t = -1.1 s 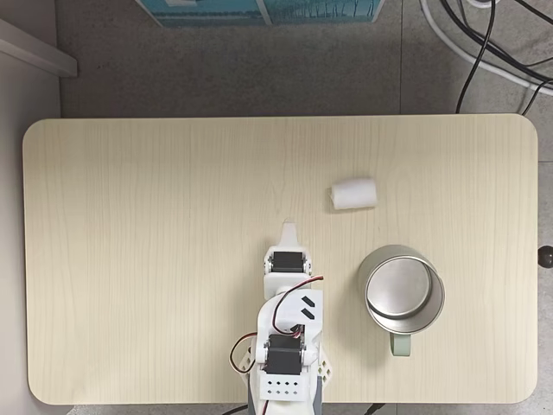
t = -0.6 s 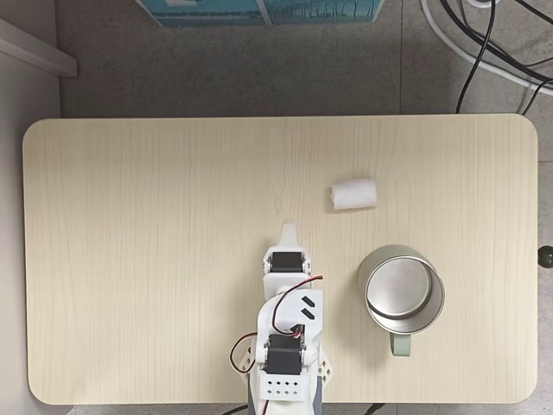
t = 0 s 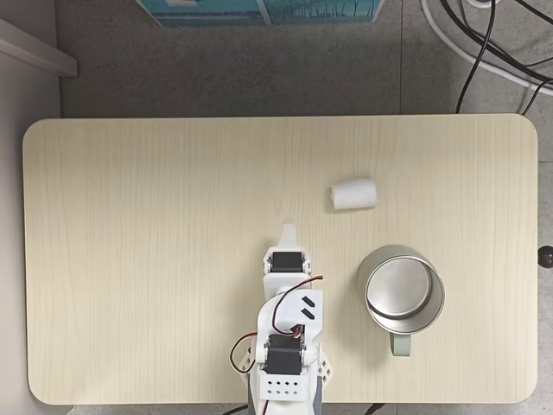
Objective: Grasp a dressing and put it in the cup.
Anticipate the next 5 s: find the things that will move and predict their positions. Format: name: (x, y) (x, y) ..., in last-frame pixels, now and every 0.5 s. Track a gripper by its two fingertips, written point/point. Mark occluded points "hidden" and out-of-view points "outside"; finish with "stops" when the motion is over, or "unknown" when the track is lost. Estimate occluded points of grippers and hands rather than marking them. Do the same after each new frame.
white robot gripper: (289, 222)/(289, 227) (294, 226)/(294, 231) (344, 182)/(338, 213) (358, 165)/(352, 209) (354, 177)/(349, 209) (355, 188)/(351, 210) (350, 203)/(349, 224) (362, 234)/(365, 254) (383, 276)/(387, 296) (393, 292)/(396, 313) (391, 277)/(395, 312)

